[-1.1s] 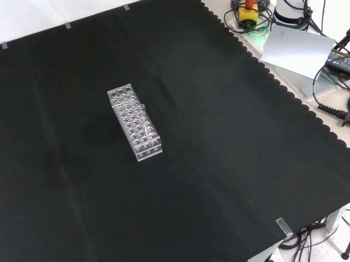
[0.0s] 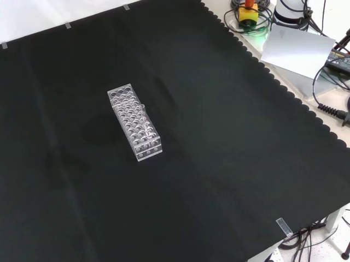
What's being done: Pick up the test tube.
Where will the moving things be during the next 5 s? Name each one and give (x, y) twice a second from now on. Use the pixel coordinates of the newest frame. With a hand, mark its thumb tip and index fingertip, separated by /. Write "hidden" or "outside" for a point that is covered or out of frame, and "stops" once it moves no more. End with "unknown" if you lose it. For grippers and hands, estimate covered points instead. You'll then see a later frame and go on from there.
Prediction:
five-fingered robot hand: outside outside (170, 34)/(123, 31) (168, 43)/(124, 42) (164, 57)/(126, 60) (163, 78)/(128, 83) (162, 92)/(131, 100) (161, 102)/(131, 111) (162, 108)/(132, 115) (160, 109)/(131, 116) (160, 110)/(132, 117)

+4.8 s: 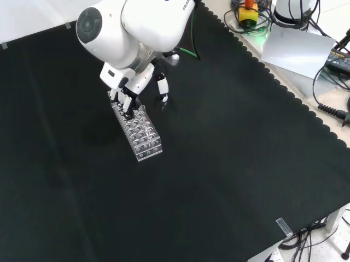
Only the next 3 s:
clear glass test tube: (145, 122) (145, 122) (147, 123) (148, 122) (145, 121) (143, 115) (138, 101)
five-fingered robot hand: (159, 110)/(130, 117) (160, 111)/(135, 117) (160, 114)/(138, 120) (155, 116)/(142, 118) (150, 115)/(137, 116) (148, 110)/(136, 110) (144, 97)/(131, 96)

